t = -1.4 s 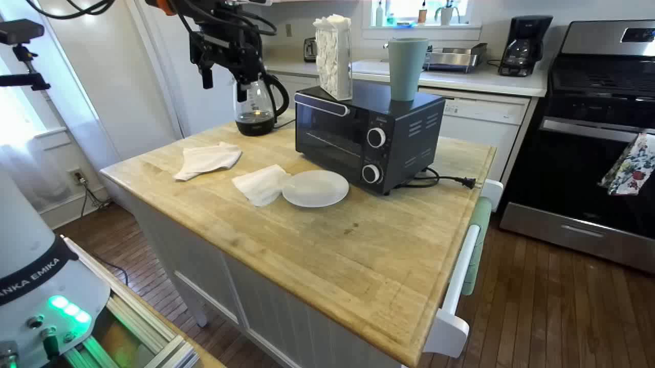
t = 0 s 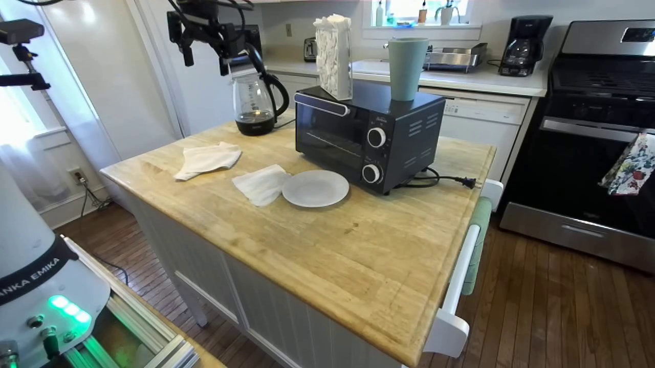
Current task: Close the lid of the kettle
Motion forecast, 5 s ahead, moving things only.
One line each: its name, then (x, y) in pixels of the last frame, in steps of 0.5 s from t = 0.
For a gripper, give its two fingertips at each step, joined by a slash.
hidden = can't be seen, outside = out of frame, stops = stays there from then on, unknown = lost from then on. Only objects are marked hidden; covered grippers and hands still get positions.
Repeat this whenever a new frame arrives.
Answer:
black kettle lid: (254, 57) (254, 57) (254, 57) (254, 57) (254, 57) (254, 57) (254, 57) (253, 61) (250, 69) (247, 75) (247, 77)
gripper: (225, 75)/(193, 67) (238, 30)/(210, 22) (247, 26)/(223, 15) (249, 26)/(225, 14) (250, 28)/(228, 16) (252, 34)/(238, 24) (255, 40)/(251, 36) (252, 47)/(252, 47) (245, 60)/(245, 60) (243, 70)/(243, 70) (243, 72)/(243, 72)

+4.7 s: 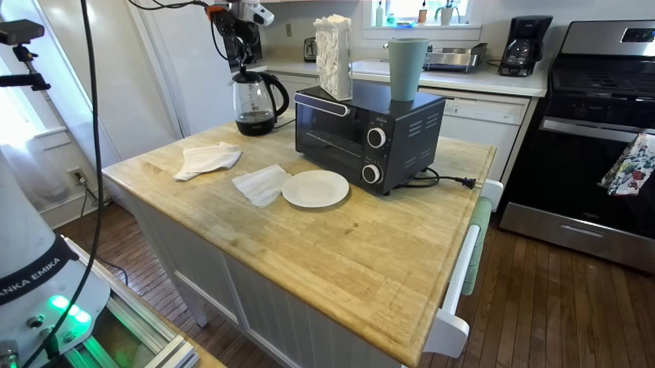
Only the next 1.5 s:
gripper: (243, 72)/(243, 72) (243, 71)/(243, 71) (245, 66)/(245, 66) (259, 59)/(253, 56)

